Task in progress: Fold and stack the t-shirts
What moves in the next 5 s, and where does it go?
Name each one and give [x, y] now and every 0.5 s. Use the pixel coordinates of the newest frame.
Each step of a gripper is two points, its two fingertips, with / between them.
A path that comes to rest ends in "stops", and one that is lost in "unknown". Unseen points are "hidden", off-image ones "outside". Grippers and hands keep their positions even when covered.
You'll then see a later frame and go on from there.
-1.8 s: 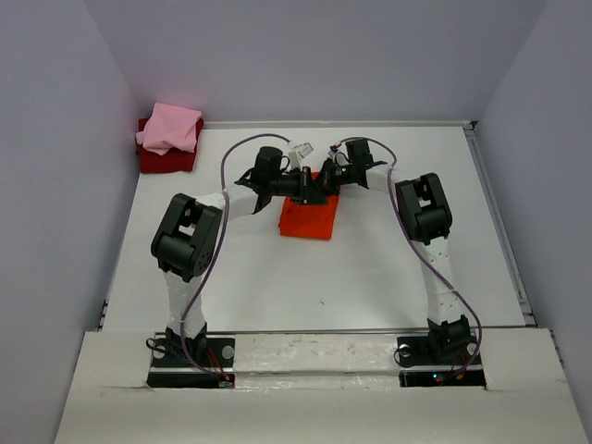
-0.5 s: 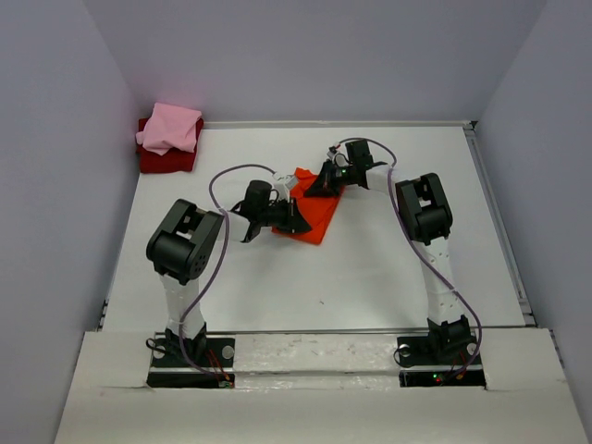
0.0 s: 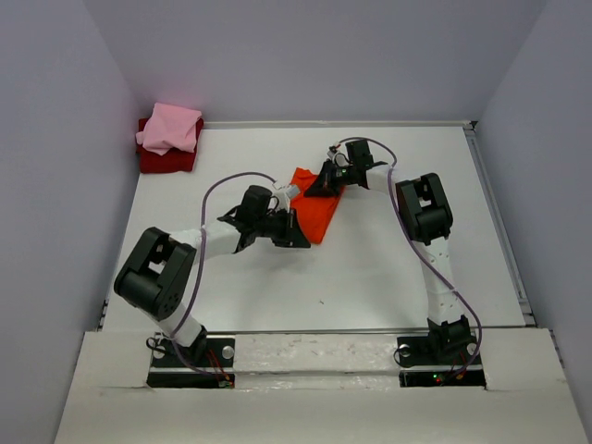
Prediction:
robot's left gripper: [310, 243]/[310, 243] [306, 213]/[306, 213] [314, 215]/[314, 215] [313, 218]/[313, 218] [329, 225]/[329, 225] [327, 223]/[327, 223] [299, 149]/[299, 149] [270, 203]/[273, 203] [251, 212]/[277, 209] [240, 218]/[267, 216] [242, 222]/[270, 220]
robot's right gripper: [307, 195]/[307, 195] [307, 195]/[307, 195] [307, 195]/[307, 195] [305, 192]/[305, 192] [299, 194]/[299, 194] [301, 190]/[301, 190] [324, 145]/[324, 145] [350, 208]/[364, 210] [362, 216]/[388, 216] [366, 223]/[393, 222] [366, 226]/[393, 226]

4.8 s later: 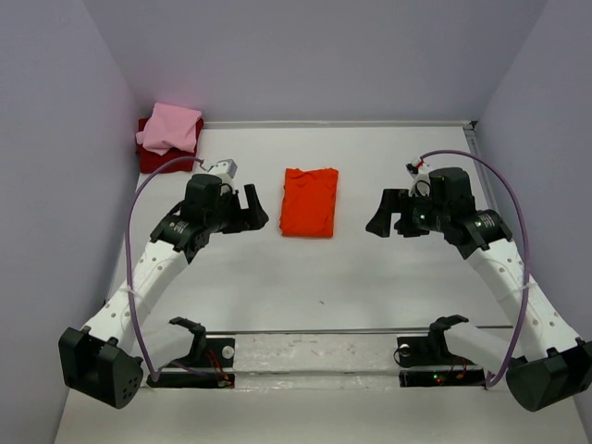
orange t-shirt: [309, 203] [309, 203] [309, 203] [309, 203] [312, 201] [309, 182] [270, 158] [248, 153] [232, 153] [218, 153] [218, 153]
robot's left gripper: [239, 220]/[267, 218] [257, 242]/[280, 237] [274, 212]/[293, 207] [279, 212]/[291, 208] [290, 214]/[290, 214] [292, 192]/[292, 192] [249, 164]/[249, 164] [207, 162]/[207, 162] [191, 165]/[203, 158] [186, 166]/[205, 156] [205, 162]/[230, 154]
robot's right gripper: [366, 226]/[393, 226] [366, 227]/[392, 226] [365, 227]/[391, 226] [364, 228]/[390, 226] [364, 228]/[390, 227] [363, 228]/[389, 227] [363, 230]/[389, 228] [362, 231]/[388, 230] [362, 235]/[387, 233] [360, 236]/[385, 235] [356, 234]/[380, 233]

